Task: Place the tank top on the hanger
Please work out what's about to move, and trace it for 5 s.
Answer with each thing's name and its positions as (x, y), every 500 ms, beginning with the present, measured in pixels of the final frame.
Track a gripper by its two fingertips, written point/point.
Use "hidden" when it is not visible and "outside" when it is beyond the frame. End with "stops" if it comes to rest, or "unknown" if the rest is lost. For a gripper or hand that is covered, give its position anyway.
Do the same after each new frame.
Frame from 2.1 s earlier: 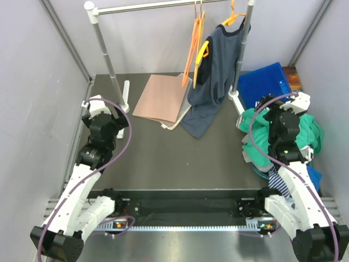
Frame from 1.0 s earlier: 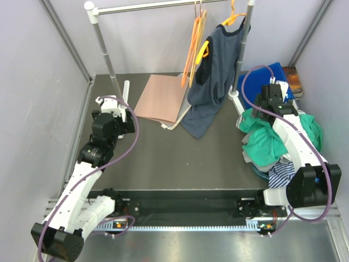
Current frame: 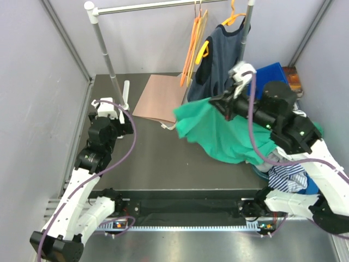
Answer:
green tank top: (236, 131) (196, 153) (184, 154) (184, 154) (184, 154) (177, 153) (169, 154) stops
robot's left gripper: (107, 120)/(128, 119) (103, 120)/(125, 117) (110, 127)/(129, 121) (129, 136)/(146, 131) (132, 139)/(148, 134) (123, 131)/(141, 125) (112, 129)/(130, 122) (114, 128)/(132, 122) stops
robot's right gripper: (208, 100)/(208, 100) (131, 128)/(131, 128) (128, 121)/(141, 107) (186, 130)/(203, 124) (198, 149)/(211, 146) (160, 147)/(160, 147) (141, 144)/(153, 134) (158, 99)/(174, 82) (155, 56)/(174, 49) (169, 59)/(189, 57) (177, 56)/(195, 55)

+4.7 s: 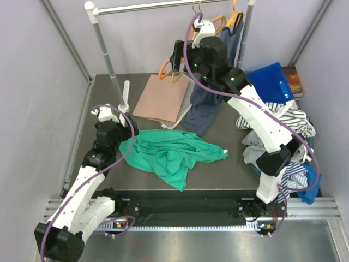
yellow hanger: (198, 44) (198, 43) (197, 43) (192, 44) (186, 44) (184, 42) (178, 38) (172, 35) (185, 57) (205, 86) (222, 111)
orange hanger: (191, 43) (192, 41) (191, 40) (181, 40) (165, 46) (155, 46) (152, 47) (148, 47) (152, 49) stops
robot's left gripper: (117, 129)/(135, 123) (116, 128)/(134, 122) (116, 128)/(134, 122) (116, 129)/(134, 123) (116, 129)/(133, 123) (116, 129)/(133, 123) (115, 129)/(133, 123) (116, 129)/(133, 123) (117, 129)/(134, 123) (119, 130)/(137, 125) (153, 143)/(168, 145)
robot's right gripper: (171, 59)/(191, 56) (178, 55)/(196, 54) (178, 57)/(190, 56) (182, 61)/(185, 60) (188, 60)/(188, 60) (194, 48)/(195, 48) (194, 47)/(194, 47) (183, 44)/(183, 44) (200, 66)/(201, 66) (223, 94)/(223, 94) (240, 117)/(241, 117)

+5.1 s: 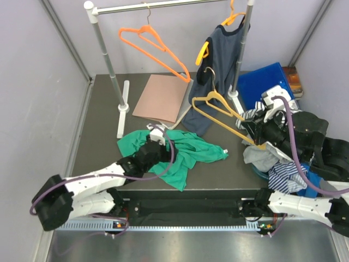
yellow hanger: (224, 115) (231, 119) (233, 121) (235, 120) (231, 119) (215, 122) (200, 139) (199, 143) (199, 147) stops
robot's left gripper: (163, 146)/(177, 149) (184, 143)/(195, 146) (193, 145)/(203, 147) (194, 141)/(194, 141) (160, 117)/(160, 117) (144, 130)/(148, 130) (142, 151)/(152, 149) (144, 156)/(153, 154) (154, 149)/(154, 149) (150, 137)/(150, 137) (149, 137)/(149, 137)
robot's right gripper: (243, 121)/(244, 120) (249, 125)/(250, 125) (251, 126)/(251, 126) (253, 126)/(253, 125) (249, 125)/(249, 125) (234, 126)/(234, 126) (214, 141)/(214, 140) (217, 144)/(217, 144) (221, 147)/(221, 146) stops

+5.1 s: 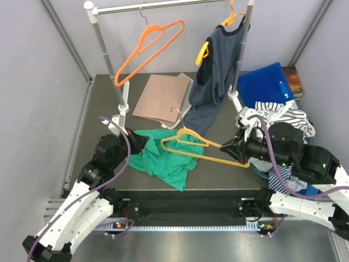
yellow hanger: (199, 146) (188, 148) (179, 147) (173, 144) (169, 136) (161, 136) (157, 138) (153, 138) (151, 139) stops
robot's left gripper: (148, 137)/(148, 137) (154, 137)/(154, 137) (160, 129)/(160, 129) (141, 125)/(156, 127) (137, 111)/(153, 114) (147, 107)/(160, 110) (154, 109)/(154, 109) (147, 111)/(147, 111) (146, 114)/(146, 114) stops
robot's right gripper: (220, 146)/(221, 146) (210, 149)/(211, 149) (203, 150)/(204, 149) (202, 144)/(202, 144) (194, 139)/(195, 139) (186, 137)/(186, 137) (181, 139)/(183, 136) (199, 124)/(213, 117) (197, 145)/(209, 142) (198, 145)/(200, 144) (197, 141)/(198, 140)

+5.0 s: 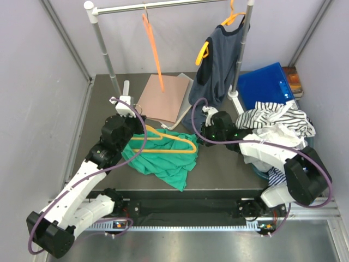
yellow hanger: (149, 140) (149, 140) (151, 139) (152, 138) (153, 137) (153, 137) (154, 140) (155, 140) (156, 142) (157, 140) (163, 119)
robot's left gripper: (144, 116)/(144, 116) (144, 116)/(144, 116) (143, 116)/(143, 116) (146, 115)/(146, 115) (145, 113)/(145, 113) (145, 112)/(145, 112) (148, 116)/(148, 116) (149, 118)/(150, 118) (153, 118)/(153, 118) (157, 113)/(157, 113) (129, 98)/(149, 100)
robot's right gripper: (197, 141)/(198, 141) (193, 143)/(199, 141) (200, 143)/(200, 143) (202, 140)/(202, 140) (205, 144)/(205, 144) (205, 145)/(205, 145) (200, 137)/(200, 137) (167, 142)/(168, 141) (175, 138)/(189, 122) (176, 147)/(178, 144) (180, 127)/(180, 127)

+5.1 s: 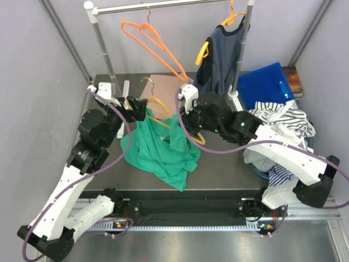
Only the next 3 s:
green tank top: (161, 148) (161, 129) (157, 103) (153, 97) (153, 99) (153, 101) (154, 103)
yellow hanger: (164, 115) (159, 83) (145, 52) (135, 40) (136, 45) (139, 49) (140, 50)
robot's left gripper: (125, 98)/(146, 99) (108, 110)/(131, 110) (110, 113)/(132, 113) stops
robot's right gripper: (180, 123)/(181, 122) (172, 84)/(173, 84) (161, 57)/(161, 57) (147, 49)/(148, 49) (147, 55)/(147, 55) (146, 63)/(150, 61) (144, 66)/(164, 54)

